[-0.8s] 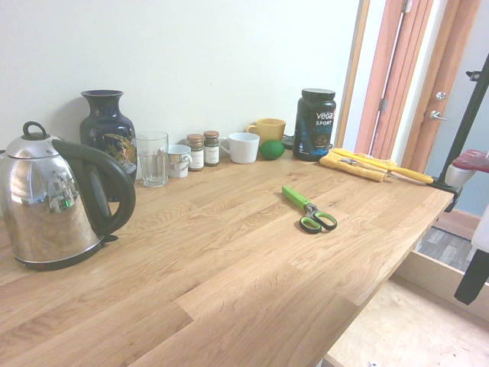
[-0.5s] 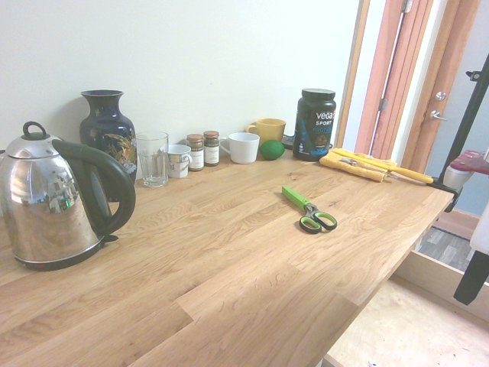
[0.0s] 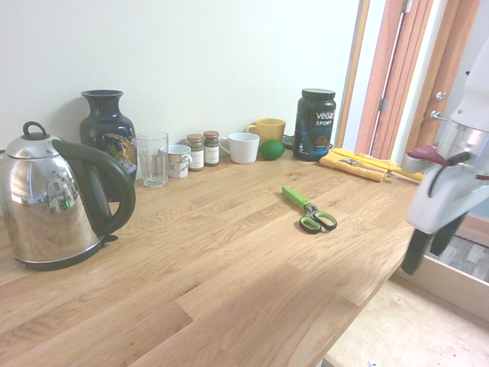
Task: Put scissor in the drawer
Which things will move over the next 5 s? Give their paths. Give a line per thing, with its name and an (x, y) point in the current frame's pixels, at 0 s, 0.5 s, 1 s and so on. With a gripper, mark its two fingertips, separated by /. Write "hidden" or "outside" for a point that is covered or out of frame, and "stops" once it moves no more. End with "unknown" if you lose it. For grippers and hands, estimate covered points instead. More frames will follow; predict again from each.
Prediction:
green and black scissors: (309, 210) (309, 210) (309, 210) (309, 210) (309, 210) (309, 210) (309, 210) (311, 211) (313, 212) (316, 212) (327, 206)
white gripper with black fingers: (407, 273)/(436, 255) (367, 251)/(398, 238) (327, 228)/(361, 221) (296, 209)/(332, 206) (301, 206)/(336, 205) (301, 215)/(335, 214) (301, 217)/(333, 216) (305, 216)/(328, 214) (310, 214)/(323, 212) (313, 214)/(325, 211) (324, 208)/(335, 205)

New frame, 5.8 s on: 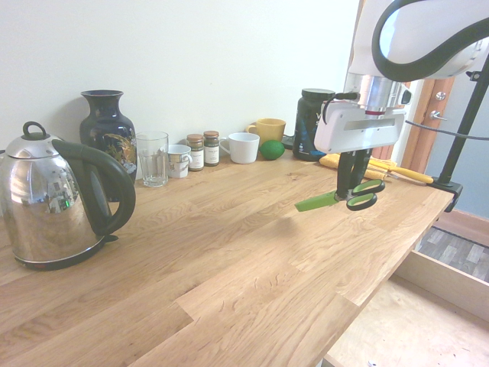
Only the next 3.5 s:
green and black scissors: (345, 198) (394, 219) (443, 240) (465, 272) (481, 282) (487, 306) (478, 333) (468, 349)
white gripper with black fingers: (342, 199)/(352, 194) (392, 219)/(402, 214) (442, 240)/(452, 234) (471, 277)/(482, 270) (487, 286)/(487, 279) outside outside (470, 354)/(480, 347)

